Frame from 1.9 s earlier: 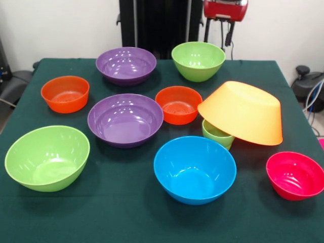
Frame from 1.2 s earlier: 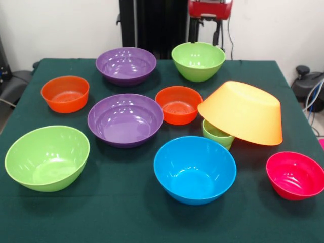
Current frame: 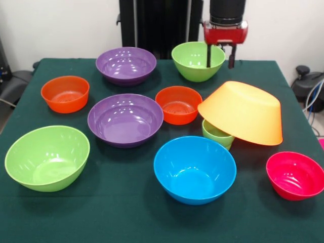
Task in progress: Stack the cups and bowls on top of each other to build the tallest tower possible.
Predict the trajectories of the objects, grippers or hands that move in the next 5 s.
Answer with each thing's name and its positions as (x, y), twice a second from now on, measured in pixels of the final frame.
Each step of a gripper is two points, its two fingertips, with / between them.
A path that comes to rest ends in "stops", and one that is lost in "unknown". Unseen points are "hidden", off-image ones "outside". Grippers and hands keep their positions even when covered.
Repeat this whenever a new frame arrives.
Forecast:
gripper: (231, 69)/(215, 69) (240, 77)/(224, 77) (246, 84)/(228, 84) (250, 87)/(231, 88) (258, 90)/(239, 92) (264, 91)/(245, 93) (268, 94)/(248, 97) (267, 99)/(246, 103) (261, 103)/(239, 106) (256, 103)/(235, 106) (246, 112)/(227, 115)

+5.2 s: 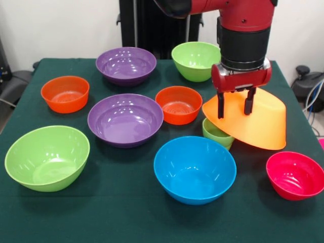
large orange bowl: (248, 115) (248, 114) (246, 107) (246, 101) (246, 99) (247, 99) (247, 99) (248, 105) (250, 118) stops
gripper: (247, 114)/(228, 118) (248, 113)/(229, 116) (238, 110)/(220, 113) (220, 104)/(203, 105) (210, 97)/(194, 98) (209, 93)/(193, 93) (207, 88)/(191, 88) (211, 83)/(196, 83) (224, 85)/(209, 85) (232, 91)/(216, 91) (227, 95)/(211, 95)

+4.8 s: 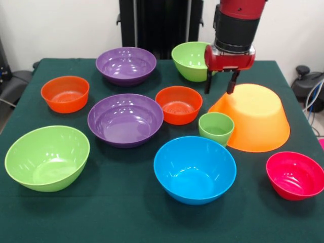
large orange bowl: (250, 118) (250, 118) (255, 112) (257, 108) stops
gripper: (229, 94)/(213, 94) (228, 100)/(211, 101) (243, 93)/(227, 95) (249, 73)/(235, 76) (239, 54)/(227, 56) (224, 51)/(212, 53) (214, 50)/(203, 51) (214, 47)/(203, 48) (221, 40)/(208, 41) (212, 37)/(199, 38) (195, 44)/(183, 45)

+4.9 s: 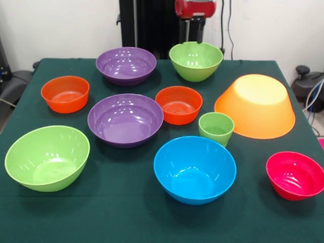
light green bowl: (196, 61) (195, 61) (188, 61) (182, 61) stops
gripper: (199, 43)/(186, 44) (177, 54)/(165, 55) (164, 55)/(152, 55) (161, 53)/(149, 54) (159, 52)/(147, 52) (164, 47)/(152, 48) (198, 32)/(183, 34) (205, 28)/(191, 31) (173, 34)/(158, 35) (148, 33)/(133, 33) (133, 30)/(118, 29)

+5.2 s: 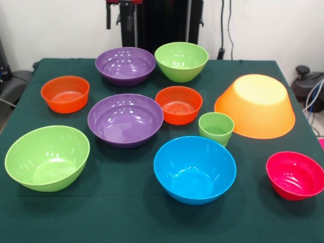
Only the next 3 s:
gripper: (131, 30)/(116, 30) (113, 31)/(99, 31) (101, 27)/(88, 26) (104, 25)/(92, 24) (113, 27)/(100, 25) (113, 22)/(100, 20) (124, 20)/(111, 21)

